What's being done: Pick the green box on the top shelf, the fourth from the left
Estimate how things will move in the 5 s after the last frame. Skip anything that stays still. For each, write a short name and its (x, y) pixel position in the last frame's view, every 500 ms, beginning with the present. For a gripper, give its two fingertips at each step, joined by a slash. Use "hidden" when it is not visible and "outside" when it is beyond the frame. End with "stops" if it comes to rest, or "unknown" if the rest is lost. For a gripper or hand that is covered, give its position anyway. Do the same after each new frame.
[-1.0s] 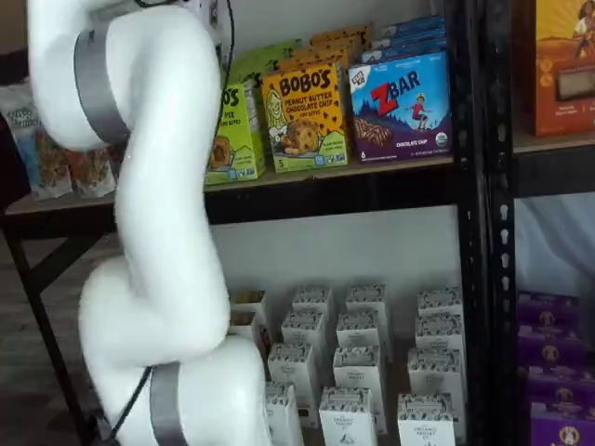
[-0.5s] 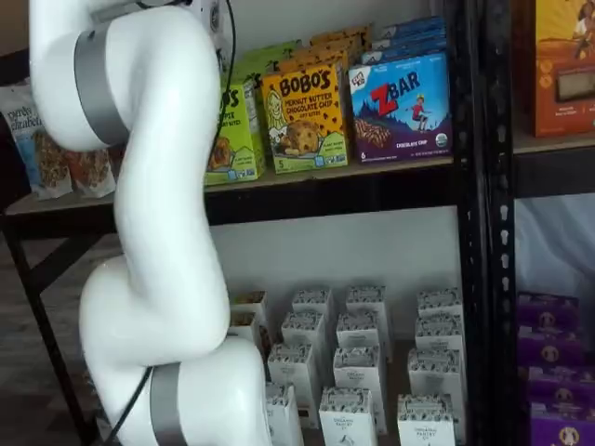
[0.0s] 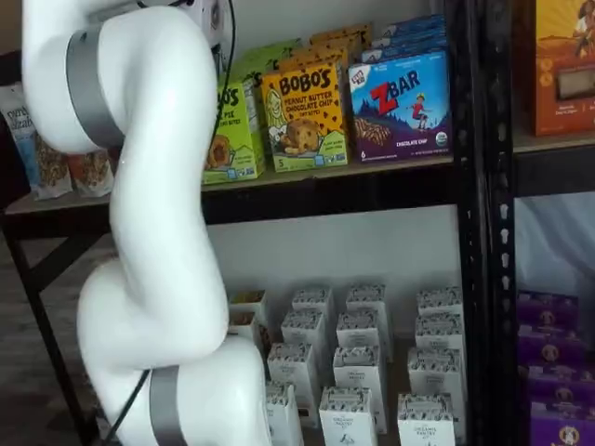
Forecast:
robot gripper: (168, 79)/(216, 72) (173, 83)/(222, 75) (179, 85)/(228, 77) (184, 88)/(234, 80) (187, 94)/(234, 85) (186, 100)/(232, 92) (185, 104)/(231, 96) stops

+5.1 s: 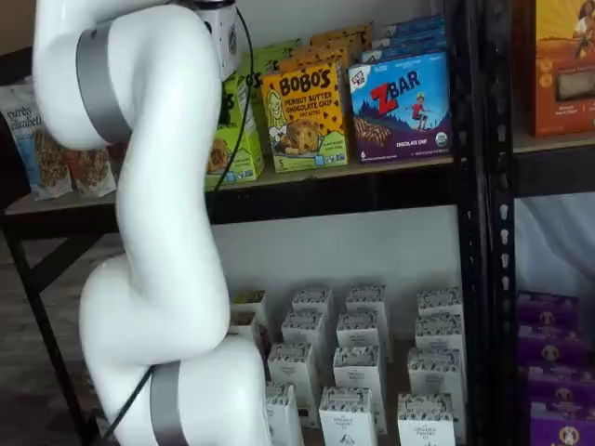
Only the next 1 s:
green Bobo's apple pie box: (219, 133) (214, 131) (208, 128)
robot gripper: (184, 105)/(226, 97) (178, 102)/(221, 94) (171, 100)/(216, 91)

